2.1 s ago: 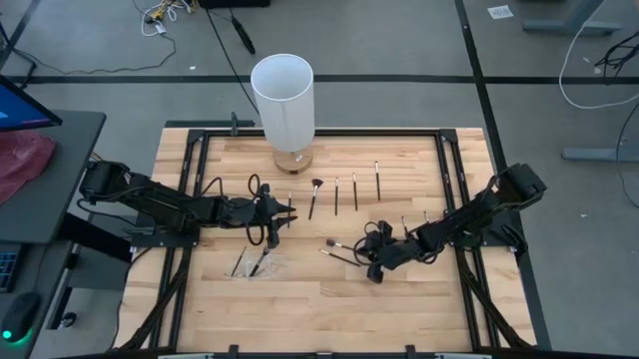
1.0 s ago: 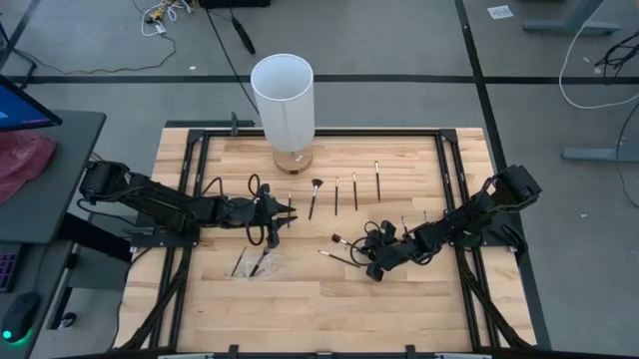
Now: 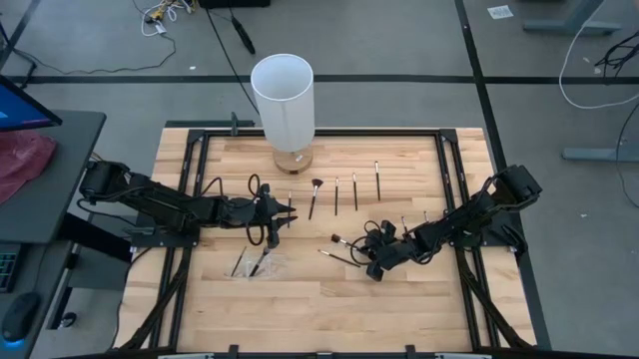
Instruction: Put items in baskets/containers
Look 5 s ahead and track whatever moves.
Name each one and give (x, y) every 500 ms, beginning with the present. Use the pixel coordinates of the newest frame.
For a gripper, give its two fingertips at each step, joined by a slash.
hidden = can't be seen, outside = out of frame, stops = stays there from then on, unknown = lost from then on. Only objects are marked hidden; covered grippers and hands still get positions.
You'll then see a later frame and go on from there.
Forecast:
makeup brush with wide black bristles: (354, 246) (354, 246) (354, 246) (354, 246) (354, 246) (355, 245) (356, 238) (357, 230) (353, 244) stops
robot's left gripper: (297, 210)/(298, 217) (296, 210)/(298, 217) (297, 210)/(298, 217) (297, 210)/(298, 217) (296, 210)/(298, 217) (296, 210)/(298, 217) (296, 210)/(298, 217) (299, 218)/(300, 226) (319, 233)/(315, 251) (335, 243)/(330, 257) (334, 246)/(331, 254)
robot's right gripper: (361, 251)/(362, 249) (361, 252)/(362, 250) (360, 251)/(361, 248) (357, 246)/(360, 240) (349, 247)/(351, 238) (347, 243)/(347, 240) (349, 239)/(349, 239) (345, 229)/(345, 229) (340, 247)/(340, 246) stops

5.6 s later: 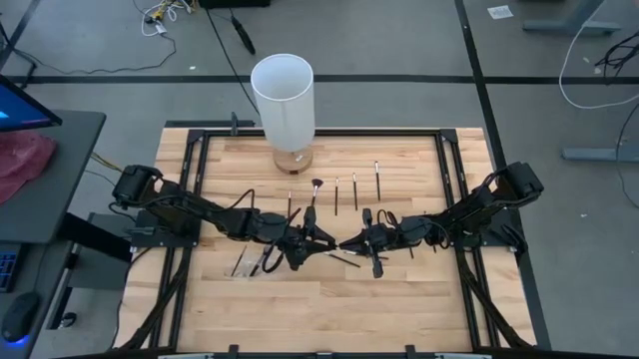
makeup brush with wide black bristles: (352, 247) (352, 247) (352, 247) (352, 247) (351, 247) (347, 248) (323, 247) (278, 239) hidden hidden hidden
robot's left gripper: (335, 241)/(332, 249) (344, 245)/(340, 253) (342, 250)/(340, 252) (342, 242)/(339, 250) (340, 244)/(338, 247) (338, 250)/(338, 250) (318, 242)/(318, 242) (264, 240)/(264, 240) (258, 258)/(258, 258) (265, 261)/(265, 261) (269, 262)/(269, 262)
robot's right gripper: (340, 247)/(340, 246) (340, 247)/(340, 247) (340, 247)/(340, 247) (340, 247)/(340, 247) (340, 247)/(340, 247) (340, 247)/(340, 247) (347, 237)/(347, 237) (352, 233)/(352, 233) stops

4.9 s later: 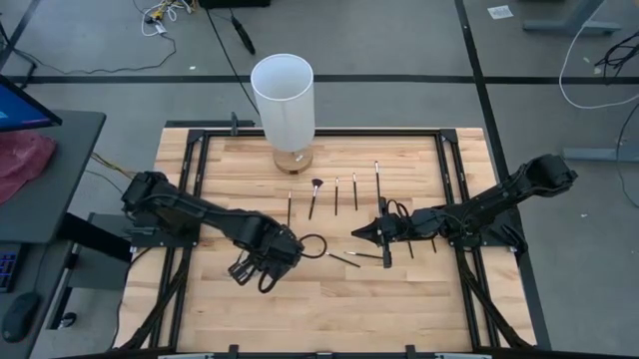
thin black makeup brush: (366, 255) (366, 255) (366, 255) (366, 255) (366, 255) (367, 254) (369, 250) (370, 245) (369, 241) (365, 239) (361, 241)
robot's left gripper: (269, 263)/(268, 263) (273, 258)/(270, 261) (280, 245)/(272, 255) (280, 232)/(272, 244) (296, 227)/(291, 241) (313, 217)/(312, 231) (312, 220)/(311, 235) (312, 221)/(311, 235) (312, 226)/(310, 241) (328, 228)/(326, 244) (343, 231)/(340, 248)
robot's right gripper: (352, 234)/(352, 233) (352, 234)/(352, 234) (352, 234)/(352, 234) (352, 234)/(352, 234) (349, 241)/(349, 240) (356, 259)/(357, 249) (362, 254)/(363, 250) (364, 250)/(364, 249) (356, 237)/(356, 237) (352, 238)/(352, 237) (348, 241)/(348, 241)

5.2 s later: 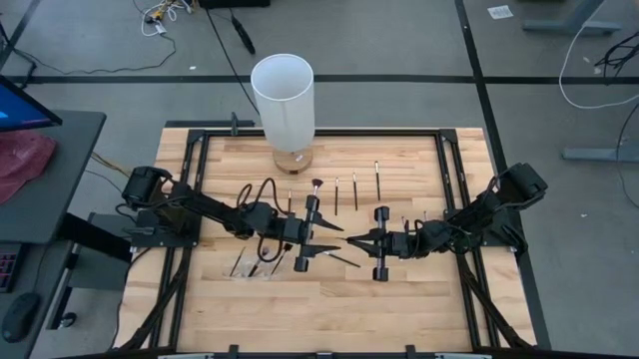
thin black makeup brush: (359, 241) (352, 243) (341, 245) (317, 247) (266, 254) (236, 261) stops
robot's left gripper: (344, 230)/(341, 247) (344, 235)/(343, 244) (343, 241)/(343, 241) (326, 245)/(326, 246) (267, 253)/(267, 253) (246, 258)/(246, 259) (245, 254)/(245, 255) (239, 252)/(239, 253) (239, 249)/(239, 252) (238, 236)/(239, 246) (257, 204)/(260, 215)
robot's right gripper: (348, 241)/(348, 241) (347, 241)/(347, 241) (347, 242)/(347, 241) (361, 224)/(366, 216) (358, 229)/(362, 220) (355, 230)/(359, 221) (355, 232)/(359, 222) (355, 232)/(358, 222) (354, 229)/(358, 220) (354, 229)/(358, 219) (365, 224)/(370, 216)

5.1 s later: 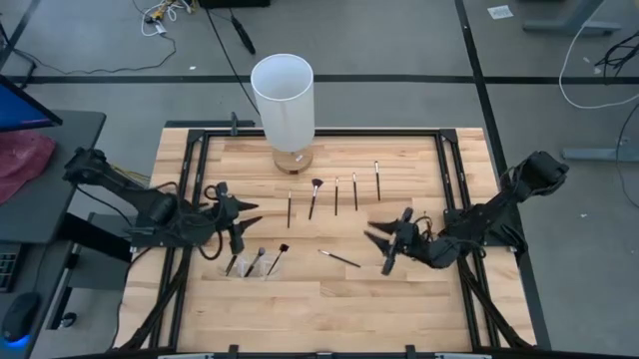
thin black makeup brush: hidden hidden hidden (408, 233) (406, 234) (395, 243) (379, 239) (367, 238) (362, 243) (359, 246) (347, 250)
robot's left gripper: (259, 206)/(263, 216) (275, 199)/(277, 208) (285, 198)/(288, 207) (288, 200)/(292, 209) (288, 200)/(292, 209) (289, 201)/(292, 210) (291, 206)/(293, 216) (317, 220)/(317, 232) (344, 237)/(340, 256) (344, 244)/(343, 252) (343, 249)/(343, 250)
robot's right gripper: (364, 232)/(367, 224) (389, 233)/(394, 228) (400, 228)/(409, 220) (402, 229)/(404, 226) (398, 229)/(399, 229) (385, 238)/(385, 238) (369, 234)/(369, 234) (355, 236)/(355, 235) (346, 243)/(346, 242) stops

